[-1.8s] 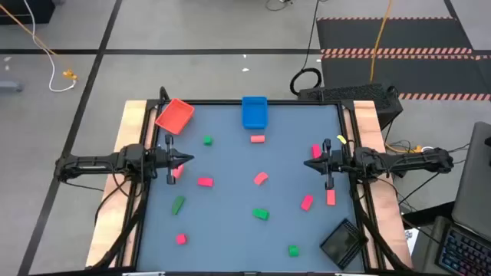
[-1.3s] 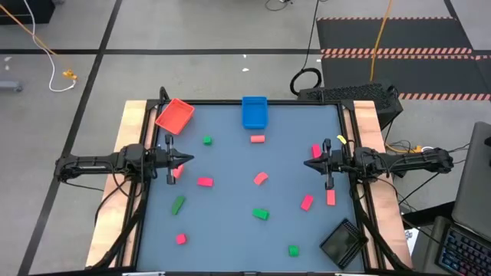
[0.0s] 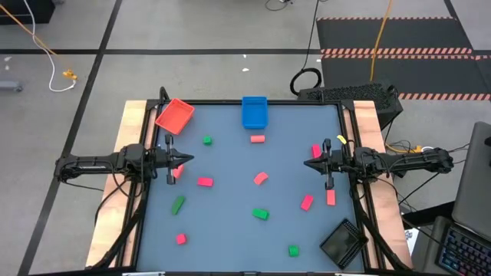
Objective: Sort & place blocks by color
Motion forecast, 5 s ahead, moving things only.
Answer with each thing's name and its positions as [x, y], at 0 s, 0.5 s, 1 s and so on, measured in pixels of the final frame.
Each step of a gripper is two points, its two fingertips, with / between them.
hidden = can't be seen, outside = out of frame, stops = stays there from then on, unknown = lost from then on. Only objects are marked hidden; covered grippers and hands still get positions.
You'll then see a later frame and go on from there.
robot's left gripper: [194, 157]/[194, 158] [194, 157]/[194, 158] [192, 154]/[192, 155] [183, 135]/[184, 137] [195, 119]/[202, 134] [201, 124]/[207, 134] [203, 127]/[208, 137] [203, 138]/[208, 146] [204, 135]/[209, 142] [206, 131]/[211, 141] [206, 133]/[212, 144]
robot's right gripper: [303, 165]/[303, 165] [303, 165]/[303, 165] [304, 164]/[304, 164] [307, 153]/[307, 153] [313, 146]/[315, 138] [307, 148]/[310, 133] [298, 151]/[301, 137] stops

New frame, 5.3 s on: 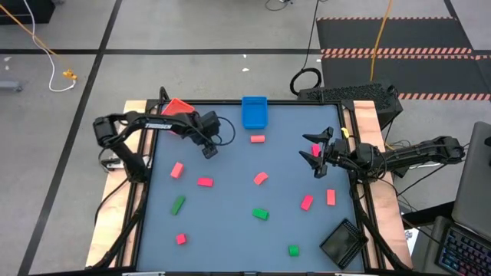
green cube: hidden hidden hidden [239, 115] [250, 111] hidden hidden [252, 119] stops
robot's left gripper: [205, 138]/[211, 149] [206, 139]/[211, 149] [209, 138]/[211, 143] [238, 113]/[241, 119] [250, 109]/[253, 114] [247, 105]/[256, 117] [263, 122]/[263, 133] [270, 104]/[272, 117] [273, 119]/[277, 130] [254, 150]/[257, 163] [225, 143]/[227, 154]
robot's right gripper: [300, 151]/[303, 136] [300, 151]/[303, 136] [299, 151]/[303, 136] [299, 151]/[303, 136] [299, 151]/[302, 136] [299, 152]/[302, 137] [299, 150]/[302, 136] [295, 153]/[300, 140] [302, 133]/[311, 123] [292, 143]/[299, 133] [299, 140]/[311, 133]

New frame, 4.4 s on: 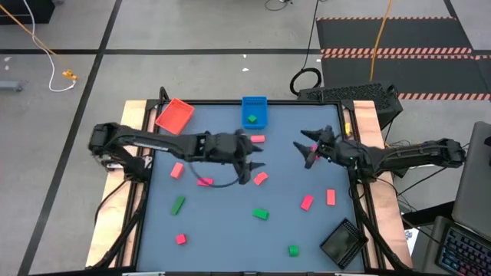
pink rectangular block: [316, 152] [316, 152] [316, 152] [316, 152] [316, 152] hidden hidden hidden [318, 210] [337, 230] [351, 240]
robot's left gripper: [261, 150]/[263, 163] [226, 143]/[229, 153] [224, 139]/[226, 149] [221, 132]/[225, 142] [219, 137]/[222, 147] [219, 137]/[222, 147] [219, 134]/[221, 144] [217, 127]/[221, 136] [216, 123]/[220, 132] stops
robot's right gripper: [293, 142]/[300, 132] [299, 138]/[310, 130] [308, 148]/[320, 142] [311, 151]/[324, 148] [310, 155]/[323, 152] [311, 154]/[319, 152] [310, 159]/[316, 157] [299, 177]/[301, 173] [320, 214]/[320, 210] [342, 239]/[343, 234] [351, 245]/[354, 239]

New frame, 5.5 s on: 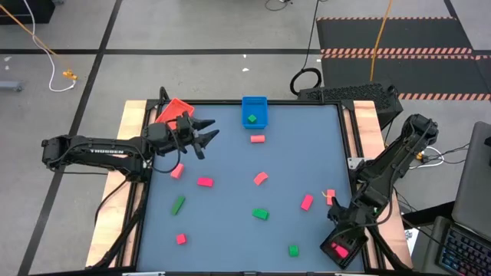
pink rectangular block: [307, 202] [307, 202] [307, 202] [307, 202] hidden hidden hidden hidden [330, 227] [348, 238] [345, 238]
robot's right gripper: [348, 246]/[352, 240] [321, 225]/[324, 218] [307, 207]/[305, 198] [306, 205]/[301, 192] [310, 204]/[302, 192] [309, 208]/[301, 197] [303, 209]/[301, 204] [310, 216]/[309, 210] [335, 242]/[337, 236] [344, 239]/[348, 234] [344, 237]/[350, 230]

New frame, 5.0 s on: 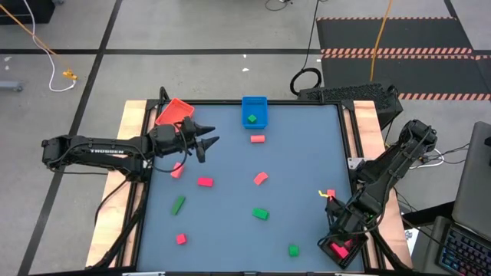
salmon cylinder: [331, 197] [331, 197] [331, 197] hidden hidden [296, 176] [271, 158] [257, 157] [253, 159] stops
robot's left gripper: [215, 128]/[219, 137] [215, 128]/[219, 137] [215, 128]/[219, 137] [215, 128]/[220, 137] [215, 128]/[220, 137] [218, 131]/[221, 141] [220, 133]/[222, 143] [232, 146]/[232, 157] [252, 153]/[252, 164] [259, 155]/[259, 165] [258, 153]/[259, 160]
robot's right gripper: [343, 237]/[350, 230] [330, 219]/[340, 212] [325, 204]/[337, 201] [327, 200]/[338, 197] [327, 202]/[331, 199] [298, 185]/[301, 181] [270, 159]/[273, 153] [254, 161]/[254, 154] [253, 165]/[253, 159] [253, 165]/[253, 159] [252, 164]/[254, 152]

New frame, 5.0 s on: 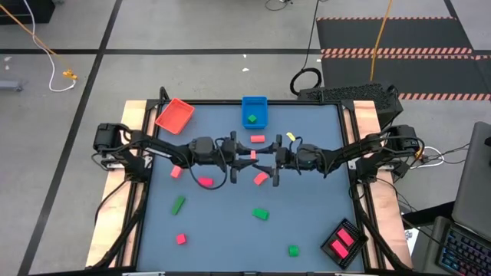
salmon cylinder: [253, 155] [229, 122] hidden [186, 113] [181, 118] hidden [179, 120] stops
robot's left gripper: [258, 152]/[258, 159] [233, 120]/[236, 125] [184, 104]/[190, 106] [169, 105]/[176, 107] [171, 106]/[183, 110] [209, 113]/[215, 120] [226, 141]/[229, 150] [235, 158]/[237, 168] [236, 154]/[238, 165] [235, 143]/[238, 153] [234, 145]/[236, 154]
robot's right gripper: [252, 165]/[254, 152] [252, 165]/[254, 152] [252, 165]/[254, 152] [252, 164]/[254, 152] [252, 165]/[254, 152] [252, 165]/[254, 152] [259, 165]/[262, 154] [262, 182]/[261, 170] [262, 180]/[259, 169] [260, 185]/[256, 175] [262, 187]/[258, 178]

